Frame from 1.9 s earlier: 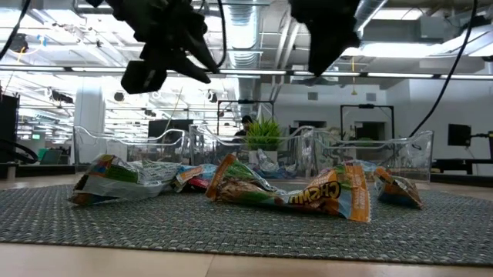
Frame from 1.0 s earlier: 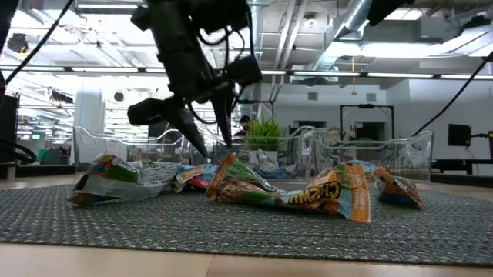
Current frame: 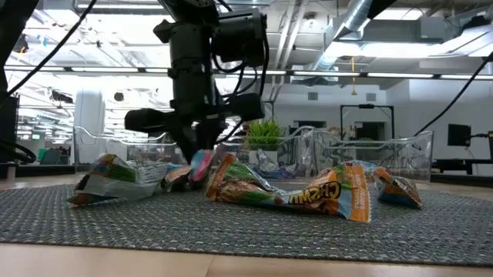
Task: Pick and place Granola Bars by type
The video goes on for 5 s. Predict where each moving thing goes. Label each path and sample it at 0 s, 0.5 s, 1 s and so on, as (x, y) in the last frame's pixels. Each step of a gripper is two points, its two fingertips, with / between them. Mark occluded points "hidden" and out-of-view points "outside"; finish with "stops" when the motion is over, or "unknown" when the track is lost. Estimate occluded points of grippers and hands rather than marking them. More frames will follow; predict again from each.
pink and blue granola bar: (197, 168) (260, 102) (296, 66) (314, 59) (311, 55) (297, 25) (302, 11) (304, 7) (313, 20) (346, 55) (373, 82)
robot's left gripper: (201, 179)/(203, 178) (274, 104)/(275, 104) (304, 63)/(305, 62) (321, 68)/(322, 67) (318, 62)/(319, 61) (304, 30)/(305, 29) (306, 12)/(306, 11) (309, 1)/outside (308, 6)/outside (310, 4)/outside (296, 43)/(301, 31)
robot's right gripper: (371, 15)/(370, 19) (367, 7)/(365, 12) (349, 14)/(351, 19) (347, 49)/(352, 49) (345, 54)/(350, 56) (320, 33)/(327, 48) (302, 0)/(305, 24) (302, 7)/(304, 16) (305, 17)/(305, 19) (357, 77)/(358, 78) (380, 87)/(382, 88)

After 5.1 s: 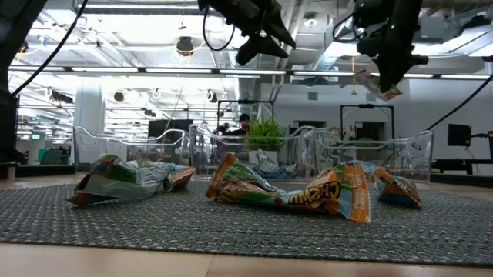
pink and blue granola bar: (377, 85) (368, 159) (371, 169) stops
white and orange granola bar: (120, 180) (120, 180) (120, 180) (120, 180) (120, 180) (120, 180) (120, 181) (119, 183) (136, 157) (157, 78) (144, 67)
robot's left gripper: (289, 55)/(294, 45) (290, 53)/(296, 43) (264, 27)/(267, 17) (201, 64)/(209, 56) (133, 113)/(148, 107) (117, 164)/(142, 160) (114, 170)/(145, 165) (119, 188)/(137, 187) (150, 165)/(155, 165) (175, 75)/(178, 75) (144, 66)/(146, 66)
robot's right gripper: (384, 92)/(386, 93) (370, 94)/(376, 95) (360, 50)/(364, 58) (380, 41)/(381, 54) (395, 40)/(391, 53) (403, 34)/(396, 48) outside outside outside outside (315, 12)/(316, 20)

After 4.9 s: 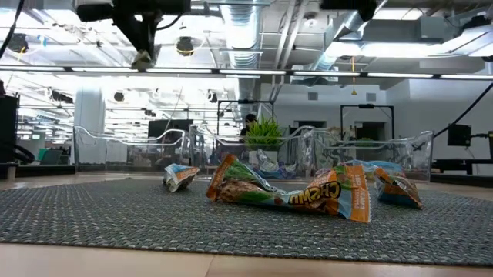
white and orange granola bar: (143, 62) (149, 82) (140, 146) (142, 154) (143, 161) (144, 165) stops
orange and blue granola bar: (180, 177) (180, 177) (180, 177) (180, 177) (180, 177) (180, 177) (181, 177) (179, 176) (176, 175) (179, 149) (157, 93)
robot's left gripper: (147, 61)/(149, 61) (151, 83)/(153, 83) (145, 106)/(150, 106) (182, 95)/(192, 90) (193, 61)/(207, 51) (169, 130)/(191, 125) (166, 172)/(197, 168) (161, 188)/(187, 187) (173, 189)/(177, 189) (178, 171)/(183, 171) (160, 93)/(164, 93)
robot's right gripper: outside/(320, 8) (311, 22)/(313, 28) (311, 23)/(313, 29) (313, 26)/(315, 33) (329, 25)/(326, 34) (352, 21)/(344, 33) (367, 12)/(356, 25) (367, 12)/(356, 25) (366, 13)/(355, 25) (366, 13)/(355, 25) (359, 4)/(348, 16)

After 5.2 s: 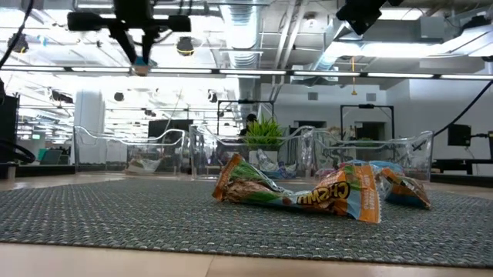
orange and blue granola bar: (142, 67) (133, 74) (136, 79) (125, 118) (106, 167) stops
robot's left gripper: (140, 76)/(143, 76) (126, 80)/(128, 80) (136, 86)/(139, 86) (135, 93)/(142, 94) (136, 92)/(146, 93) (183, 79)/(192, 75) (225, 27)/(234, 16) outside (288, 72)/(288, 62) (283, 123)/(286, 113) (261, 189)/(253, 195)
robot's right gripper: (348, 6)/(339, 18) (314, 31)/(316, 37) (312, 33)/(314, 38) (312, 33)/(314, 38) (312, 33)/(314, 38) (313, 28)/(314, 34) (336, 21)/(334, 30) outside outside outside outside

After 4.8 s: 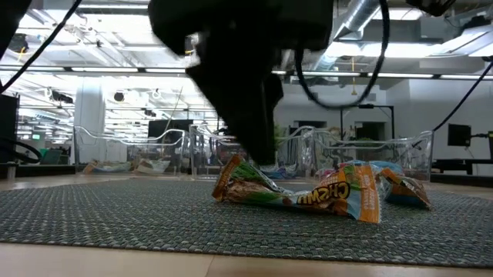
orange Chewy granola bar: (298, 192) (290, 190) (333, 111) (276, 47) (213, 69) (150, 90) (128, 123) (115, 158) (112, 165) stops
robot's left gripper: (272, 163)/(266, 162) (252, 196)/(248, 200) (297, 126)/(300, 123) (253, 52)/(255, 51) (181, 41)/(183, 41) (128, 87)/(130, 87) (126, 107)/(131, 107) (142, 107)/(153, 105) (177, 88)/(187, 82) (213, 46)/(223, 35) (273, 54)/(281, 48)
robot's right gripper: outside outside outside outside outside outside (333, 1)/(333, 10) (333, 0)/(333, 10) (337, 4)/(337, 13) (340, 7)/(339, 16) (373, 8)/(366, 18)

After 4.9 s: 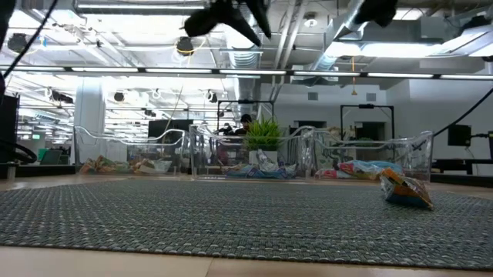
orange and blue granola bar: (405, 189) (405, 189) (405, 189) (405, 189) (405, 189) (405, 189) (405, 189) (405, 189) (406, 190) (390, 174) (352, 133)
robot's left gripper: (261, 44)/(269, 38) (341, 76)/(353, 69) (379, 120)/(414, 100) (387, 160)/(437, 137) (358, 111)/(394, 95) (261, 40)/(279, 33) (224, 55)/(231, 51) (181, 18)/(182, 9) (163, 28)/(161, 19) (157, 28)/(155, 17) (158, 28)/(156, 18)
robot's right gripper: (357, 13)/(353, 22) (435, 7)/(418, 20) (439, 3)/(422, 17) (438, 4)/(420, 17) (437, 6)/(420, 19) (440, 67)/(438, 80) (409, 94)/(416, 105) (400, 143)/(415, 152) (398, 171)/(424, 181) (386, 204)/(426, 212) (381, 194)/(386, 194)

